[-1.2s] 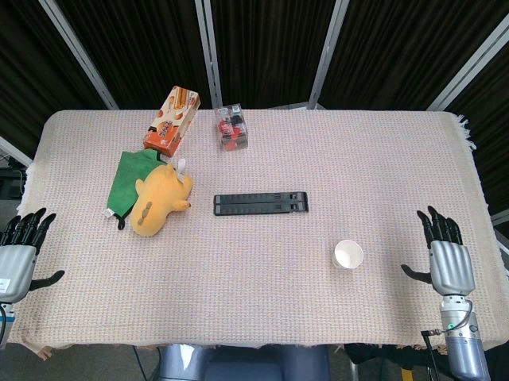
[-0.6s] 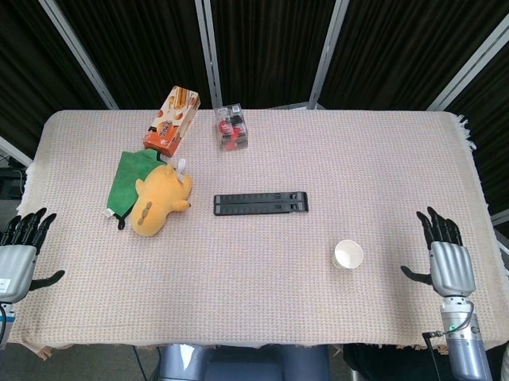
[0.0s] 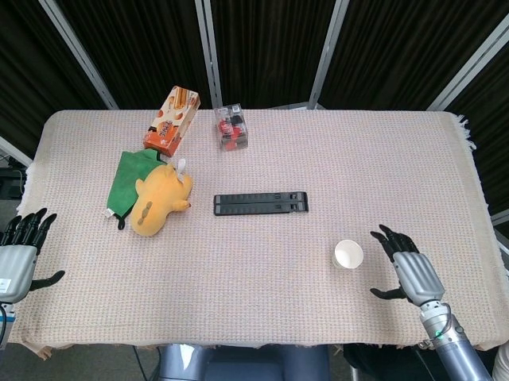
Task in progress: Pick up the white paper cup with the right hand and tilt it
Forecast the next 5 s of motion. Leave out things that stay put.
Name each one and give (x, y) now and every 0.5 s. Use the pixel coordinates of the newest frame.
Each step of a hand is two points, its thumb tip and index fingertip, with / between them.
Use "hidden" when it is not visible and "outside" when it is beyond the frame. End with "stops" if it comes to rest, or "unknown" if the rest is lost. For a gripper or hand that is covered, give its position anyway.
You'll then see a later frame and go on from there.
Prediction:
white paper cup: (348, 255) (348, 255) (348, 255) (344, 252) (339, 248) (338, 244) (351, 238) (362, 234) (363, 237) (355, 234) (334, 227)
right robot hand: (371, 290)/(371, 233) (360, 283)/(359, 234) (351, 279)/(349, 236) (342, 270)/(342, 236) (333, 260)/(336, 235) (335, 254)/(340, 231) (348, 252)/(355, 218) (355, 253)/(361, 212) (351, 250)/(354, 222) (343, 242)/(348, 223) (323, 233)/(333, 215)

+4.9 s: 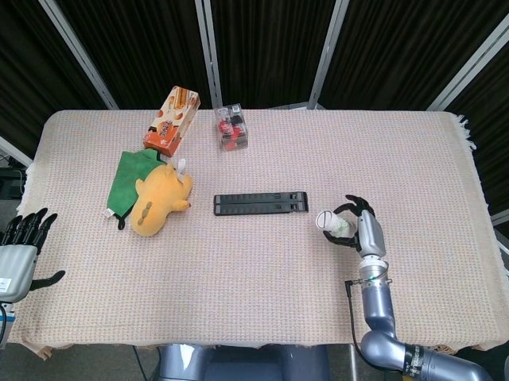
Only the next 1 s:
white paper cup: (335, 225) (329, 234) (336, 237)
right robot hand: (324, 232)/(333, 213) (319, 240)/(330, 222) (328, 243)/(341, 224)

